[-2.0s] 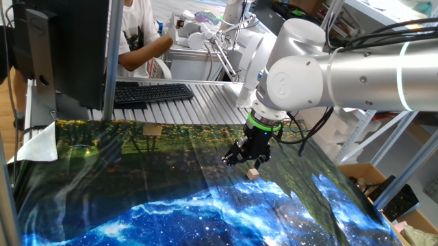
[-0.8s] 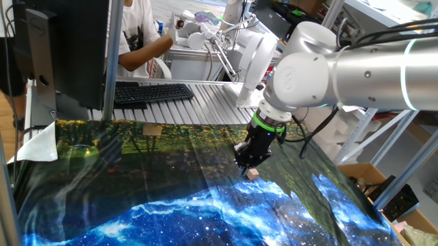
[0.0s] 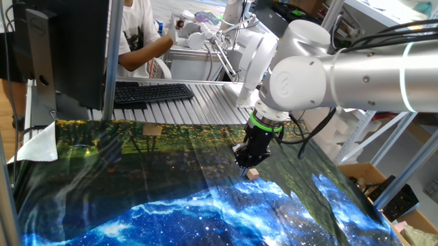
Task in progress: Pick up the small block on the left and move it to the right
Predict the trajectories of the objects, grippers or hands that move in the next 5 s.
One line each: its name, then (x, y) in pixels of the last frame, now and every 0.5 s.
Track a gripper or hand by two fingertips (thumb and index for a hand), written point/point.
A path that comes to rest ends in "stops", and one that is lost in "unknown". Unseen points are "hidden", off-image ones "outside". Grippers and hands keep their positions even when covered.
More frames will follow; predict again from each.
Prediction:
operator's hand: (179, 23)/(182, 25) (179, 23)/(182, 25) (179, 22)/(182, 25) (180, 21)/(183, 24) (181, 20)/(183, 23) (181, 20)/(183, 23) (181, 20)/(183, 23) (181, 20)/(183, 23) (180, 21)/(183, 24) (172, 18)/(175, 21) (167, 17)/(169, 20)
gripper: (240, 174)/(240, 174) (239, 173)/(239, 173) (236, 166)/(236, 166) (237, 158)/(237, 158) (238, 153)/(238, 153) stops

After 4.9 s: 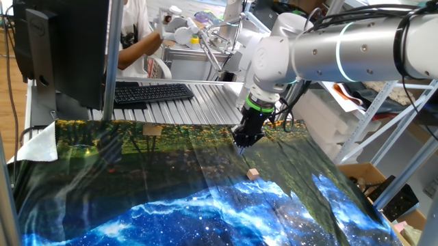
operator's hand: (167, 17)/(170, 20) (166, 18)/(169, 20) (166, 18)/(168, 20) (166, 19)/(169, 22) (169, 21)/(172, 24) (172, 23)/(175, 25) (175, 23)/(177, 26) (175, 25)/(178, 27) (176, 27)/(179, 29) stops
gripper: (238, 153)/(238, 153) (238, 153)/(238, 153) (238, 153)/(238, 153) (238, 154)/(238, 154) (244, 160)/(244, 160) (251, 158)/(251, 158) (255, 156)/(255, 156) (256, 157)/(256, 157) (257, 160)/(257, 160) stops

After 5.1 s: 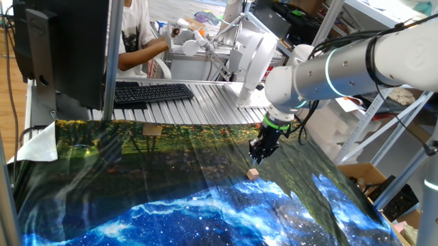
operator's hand: (175, 30)/(178, 33) (175, 31)/(178, 34) (175, 33)/(178, 36) (174, 34)/(177, 37) (174, 36)/(177, 39) stops
gripper: (253, 163)/(257, 163) (253, 165)/(257, 164) (250, 166)/(258, 165) (249, 167)/(258, 166) (248, 169)/(256, 168) (247, 170)/(256, 169) (248, 173)/(256, 172) (248, 174)/(257, 174) (248, 176)/(256, 175) (249, 176)/(255, 175) (251, 173)/(256, 172)

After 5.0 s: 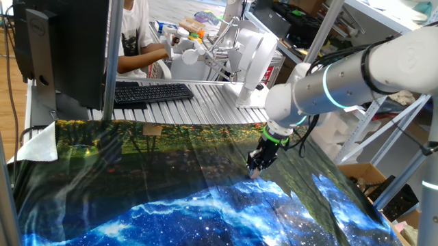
small wooden block: (254, 174) (257, 167) (261, 162) (258, 161) (251, 162) (236, 166) (229, 168) stops
operator's hand: (175, 39)/(178, 42) (177, 33)/(180, 36) (178, 27)/(181, 30) (176, 26)/(179, 29) (172, 26)/(175, 28) (166, 25)/(169, 28) (164, 26)/(167, 29) (164, 27)/(167, 29) (164, 27)/(167, 29) (167, 28)/(170, 30) (170, 28)/(173, 31)
gripper: (251, 173)/(256, 172) (256, 166)/(261, 165) (257, 163)/(263, 162) (255, 162)/(261, 162) (241, 164)/(247, 164) (226, 169)/(233, 169) stops

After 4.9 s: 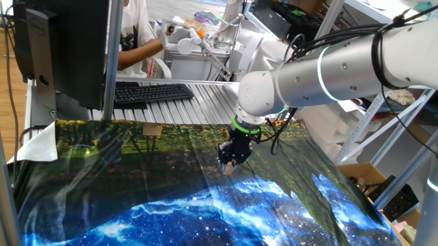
small wooden block: (228, 169) (228, 169) (228, 169) (228, 169) (228, 169) (222, 171) (217, 173) (212, 175) (208, 178) (205, 181) (204, 183)
operator's hand: (169, 28)/(172, 31) (173, 28)/(176, 31) (177, 29)/(180, 31) (179, 29)/(181, 31) (179, 29)/(181, 31) (174, 29)/(176, 31) (169, 29)/(171, 31) (165, 29)/(168, 32) (163, 31)/(166, 34) (162, 35)/(165, 38) (162, 38)/(164, 40)
gripper: (223, 170)/(230, 170) (223, 170)/(230, 170) (224, 170)/(230, 170) (223, 170)/(230, 170) (223, 170)/(230, 170) (219, 173)/(226, 172) (213, 174)/(219, 174) (207, 176)/(214, 176) (203, 178)/(210, 178) (201, 182)/(208, 182) (200, 184)/(206, 184)

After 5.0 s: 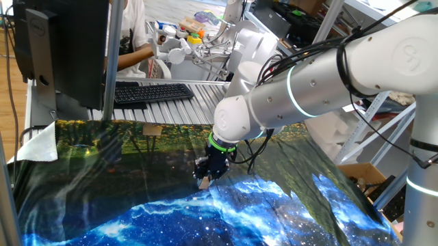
operator's hand: (162, 38)/(164, 40) (162, 38)/(164, 40) (162, 38)/(164, 40) (162, 38)/(164, 40) (162, 38)/(164, 40) (162, 38)/(164, 40) (162, 36)/(165, 38) (163, 31)/(165, 34) stops

